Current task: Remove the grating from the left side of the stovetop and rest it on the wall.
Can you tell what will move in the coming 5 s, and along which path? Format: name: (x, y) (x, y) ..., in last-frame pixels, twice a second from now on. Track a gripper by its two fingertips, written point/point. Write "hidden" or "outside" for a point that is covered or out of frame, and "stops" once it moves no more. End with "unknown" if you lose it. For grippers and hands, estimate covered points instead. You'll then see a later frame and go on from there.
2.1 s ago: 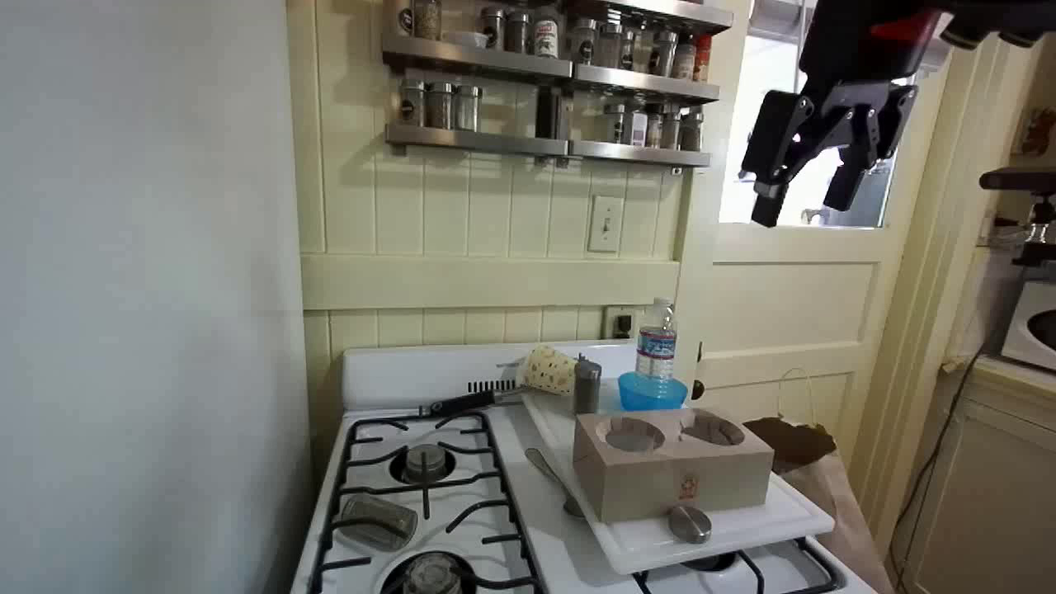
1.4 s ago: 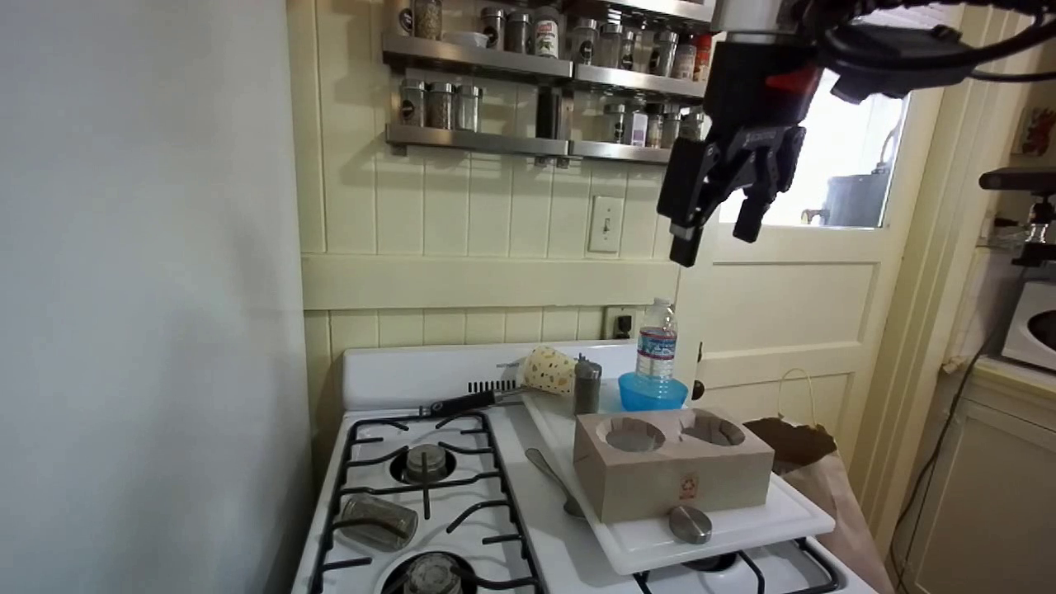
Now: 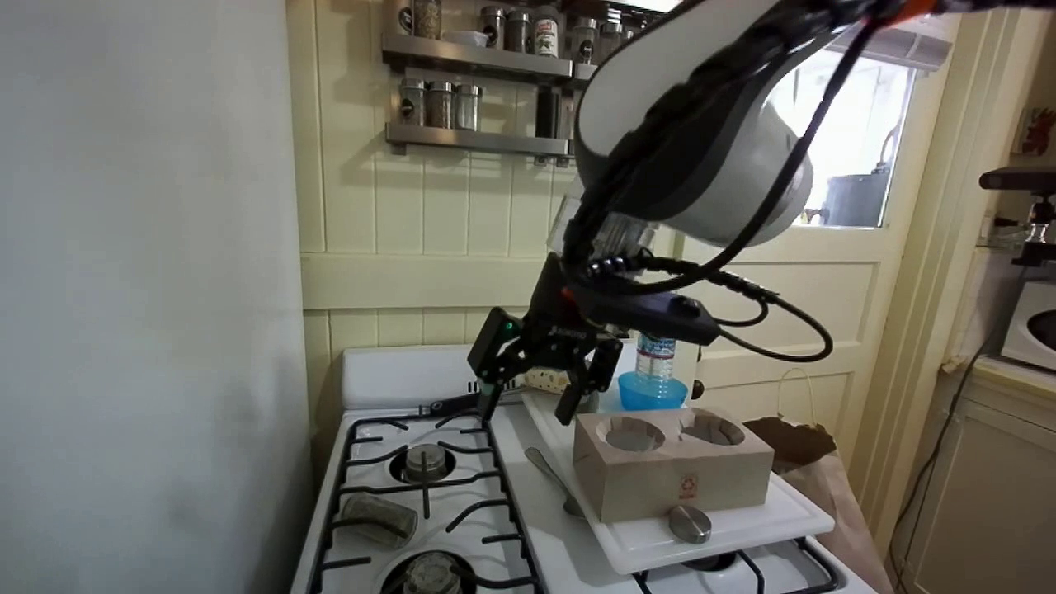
black metal stove grate: (424, 508) (424, 508) (424, 508) (424, 508) (424, 508) (424, 508) (424, 508) (423, 506) (420, 495) (412, 484) (402, 472)
gripper: (559, 420)/(487, 417) (557, 425)/(489, 423) (523, 420)/(461, 427) (482, 451)/(417, 449) (470, 474)/(406, 467) (444, 478)/(395, 473) (426, 490)/(413, 490) (426, 487)/(420, 487) (422, 457)/(416, 457) (417, 447)/(411, 447) (403, 438)/(397, 436)

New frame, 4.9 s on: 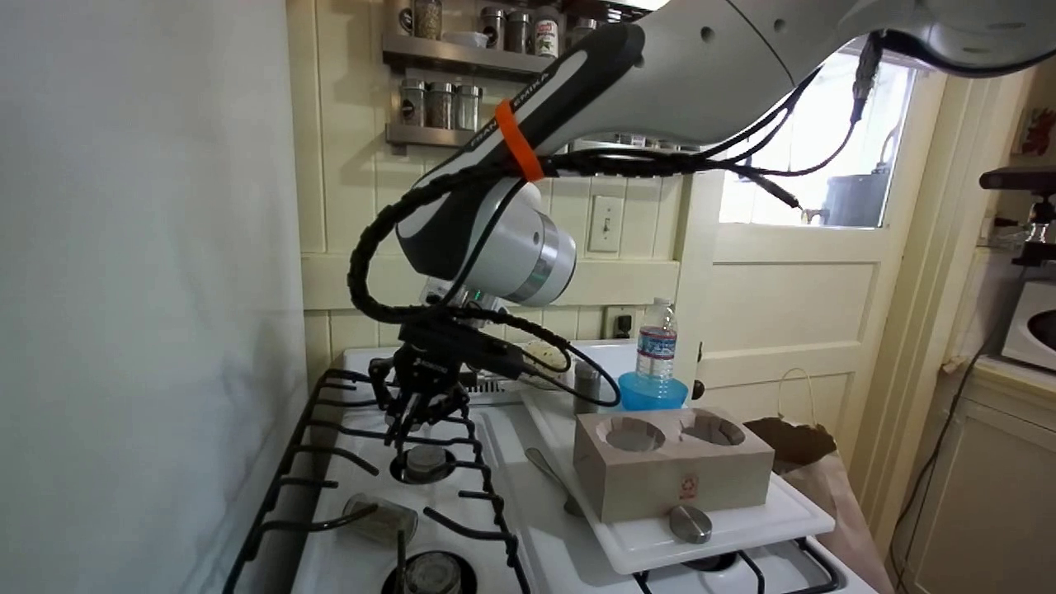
black metal stove grate: (393, 480) (428, 448) (460, 416) (488, 374) (515, 360) (494, 357) (488, 343) (491, 323) (482, 282) (467, 257) (452, 286)
clear plastic water bottle: (657, 348) (657, 348) (657, 348) (658, 348) (676, 350) stops
blue plastic bowl: (652, 394) (652, 394) (652, 394) (653, 394) (670, 396) stops
yellow patterned cup: (549, 365) (570, 363) (574, 363) (577, 363) (601, 361) stops
black-handled utensil: hidden (488, 385) (503, 371) (514, 361) (544, 356) (530, 381) (523, 391) stops
gripper: (396, 445)/(390, 444) (433, 420)/(428, 417) (442, 392)/(438, 388) (451, 364)/(447, 359) (480, 361)/(477, 355) (466, 356)/(463, 350) (440, 346)/(438, 339) (448, 302)/(446, 295) (464, 254)/(463, 248) (459, 241)/(459, 237) (462, 258)/(462, 255)

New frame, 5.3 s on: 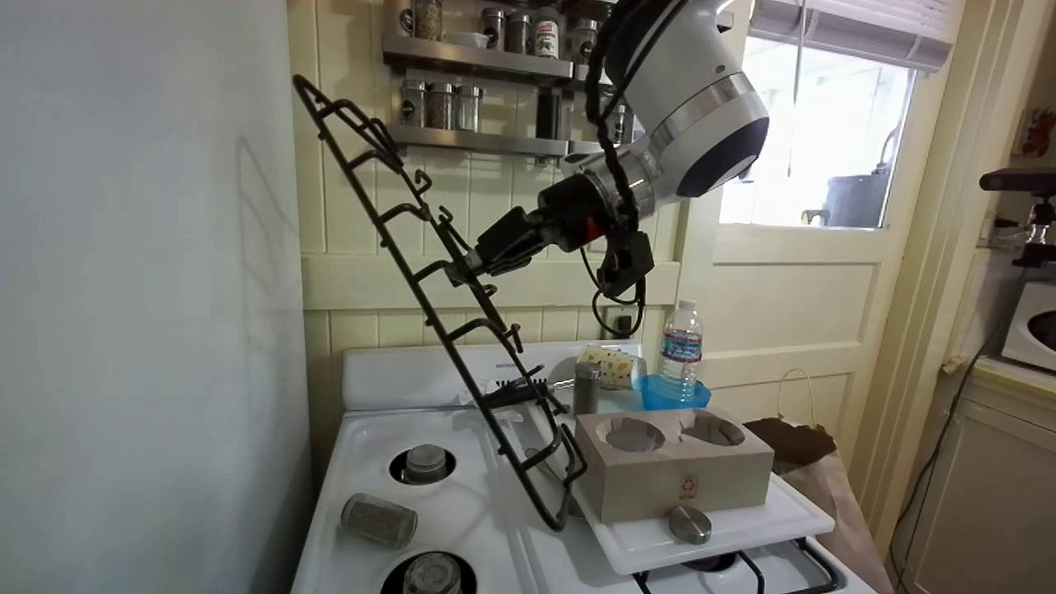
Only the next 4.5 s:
black metal stove grate: (444, 302) (425, 324) (414, 348) (388, 363) (364, 398) (351, 416) stops
gripper: (449, 282)/(448, 280) (438, 302)/(437, 301) (433, 337)/(434, 338) (406, 357)/(408, 359) (392, 395)/(394, 398) (380, 412)/(382, 415) (375, 416)/(377, 419) (359, 386)/(367, 399) (369, 369)/(384, 383) (408, 330)/(410, 333)

